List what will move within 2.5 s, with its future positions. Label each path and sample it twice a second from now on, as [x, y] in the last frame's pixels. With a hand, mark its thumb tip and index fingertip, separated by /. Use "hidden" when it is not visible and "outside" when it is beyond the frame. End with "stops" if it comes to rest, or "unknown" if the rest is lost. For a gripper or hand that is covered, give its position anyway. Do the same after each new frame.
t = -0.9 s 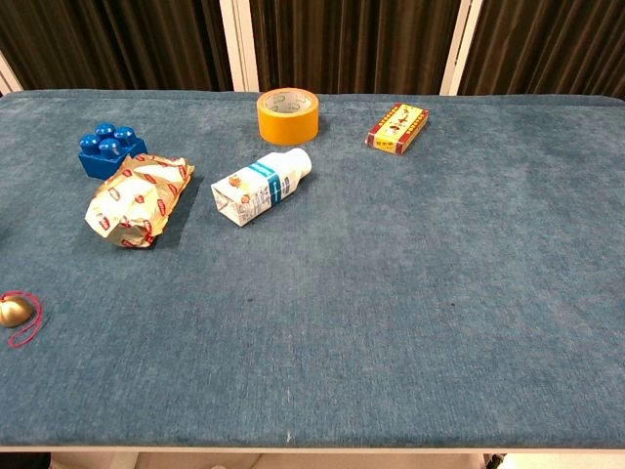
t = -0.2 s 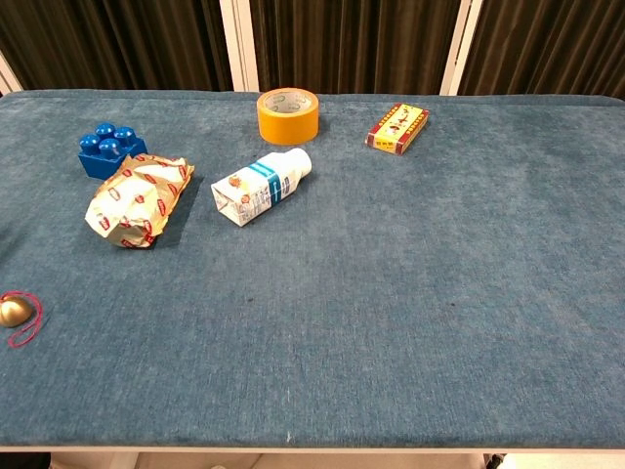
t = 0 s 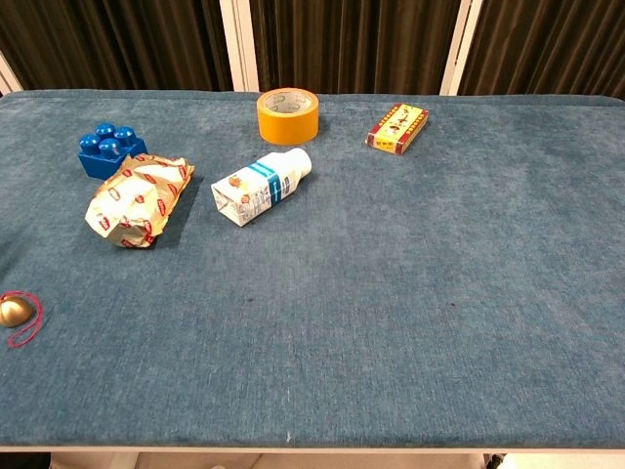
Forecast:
left robot hand: outside [12, 218]/[14, 251] [48, 226]/[36, 280] [50, 224]/[23, 289] [54, 230]/[18, 301] [47, 221]/[6, 296]

